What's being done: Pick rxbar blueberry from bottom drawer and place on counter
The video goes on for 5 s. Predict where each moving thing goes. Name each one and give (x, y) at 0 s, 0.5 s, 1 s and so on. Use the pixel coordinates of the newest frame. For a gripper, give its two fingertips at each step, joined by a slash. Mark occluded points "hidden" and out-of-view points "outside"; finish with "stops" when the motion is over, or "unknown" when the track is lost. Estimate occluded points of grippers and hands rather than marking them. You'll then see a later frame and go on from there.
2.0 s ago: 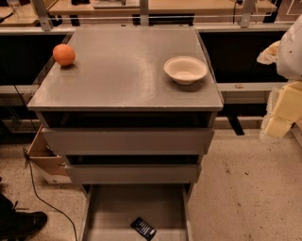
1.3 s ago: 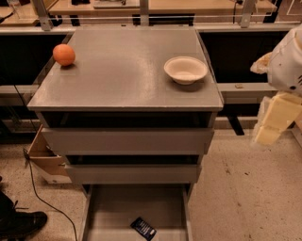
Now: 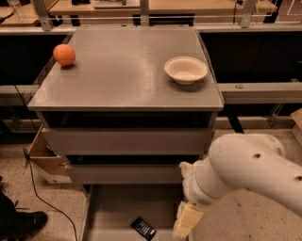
robot gripper: (181, 165)/(177, 237) (172, 182)/(172, 239) (168, 191)/(166, 239) (159, 194)/(153, 239) (153, 194)/(143, 239) (151, 198)/(140, 239) (151, 198)/(139, 239) (150, 199)/(135, 239) (149, 200)/(133, 239) (148, 202)/(132, 239) (147, 207)/(132, 238)

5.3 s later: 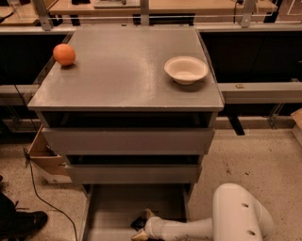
dark blue rxbar: (143, 229) (144, 228) (145, 227) (148, 224) (149, 218) (153, 214) (159, 209) (159, 211) (160, 210) (166, 205) (170, 195)
robot gripper: (146, 210)/(132, 238) (143, 212)/(132, 235) (141, 215)/(134, 226) (141, 212)/(138, 219) (140, 209)/(138, 213) (145, 204)/(144, 208) (151, 201)/(150, 204) (151, 202)/(150, 205) (153, 201)/(152, 204) (159, 195)/(158, 198) (163, 185)/(162, 189)

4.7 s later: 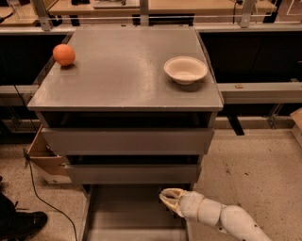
dark blue rxbar: (168, 203) (171, 191) (173, 179) (173, 166) (174, 137) (172, 103) (168, 80) (152, 76) (136, 79) (129, 84) (125, 88)
robot gripper: (161, 193)/(159, 196) (164, 181)/(163, 185) (168, 170)/(166, 175) (166, 155)/(165, 159) (168, 128)/(166, 132) (167, 92)/(165, 98) (160, 69)/(158, 74) (143, 64)/(140, 70) (126, 67)/(125, 72) (117, 75)/(116, 81) (113, 81)/(112, 87)

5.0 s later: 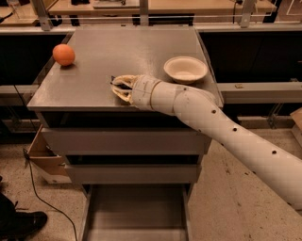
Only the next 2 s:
robot gripper: (113, 81)/(112, 87) (114, 69)/(106, 98) (123, 59)/(109, 123) (148, 48)/(125, 114) (177, 41)/(149, 111)

